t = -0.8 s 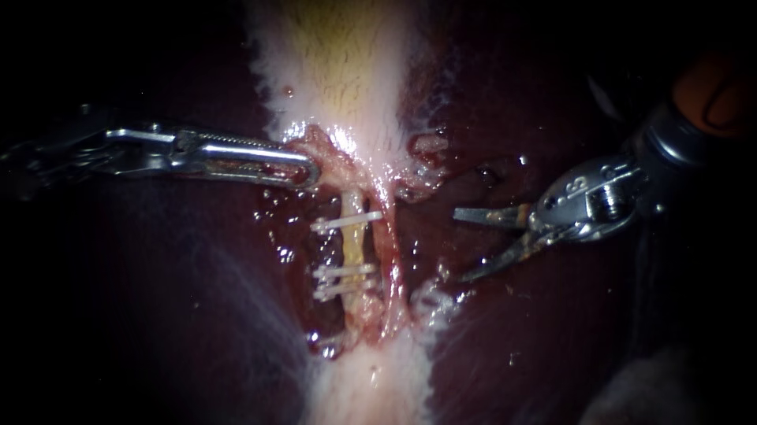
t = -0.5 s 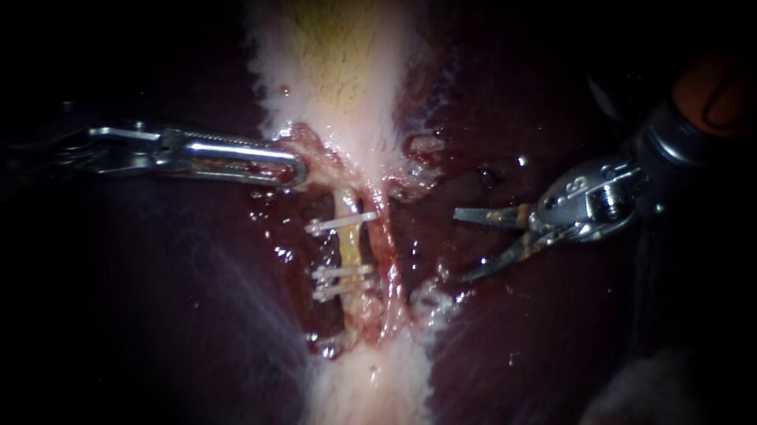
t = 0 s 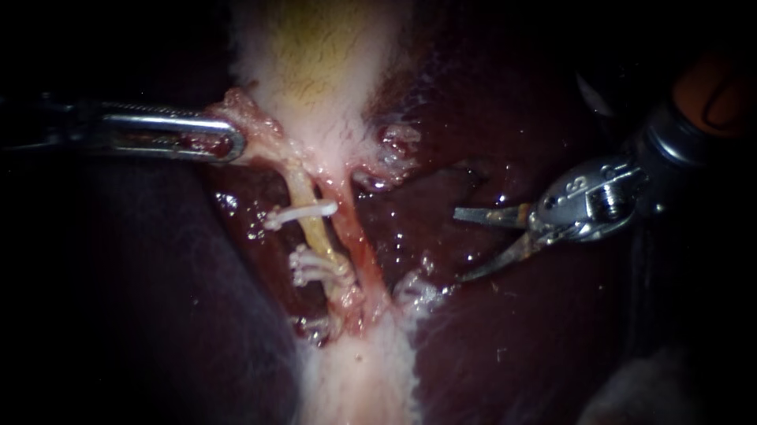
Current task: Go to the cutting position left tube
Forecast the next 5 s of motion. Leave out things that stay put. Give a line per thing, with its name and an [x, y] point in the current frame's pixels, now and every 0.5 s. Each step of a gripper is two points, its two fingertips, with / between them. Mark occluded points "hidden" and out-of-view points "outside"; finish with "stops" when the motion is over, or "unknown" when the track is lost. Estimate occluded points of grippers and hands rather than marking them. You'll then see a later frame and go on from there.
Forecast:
yellowish tube with white clips: [318, 236] [318, 238] [318, 239] [318, 240] [318, 237] [312, 243] [300, 244] [289, 244] [284, 244] [279, 243] [296, 250]
right gripper: [454, 214]/[458, 280] [428, 222]/[434, 292] [379, 230]/[382, 294] [330, 237]/[330, 296] [325, 217]/[317, 273] [310, 237]/[297, 293] [266, 238]/[261, 291] [228, 238]/[229, 289] [216, 236]/[217, 287] [205, 234]/[205, 284] [189, 260]/[187, 264]

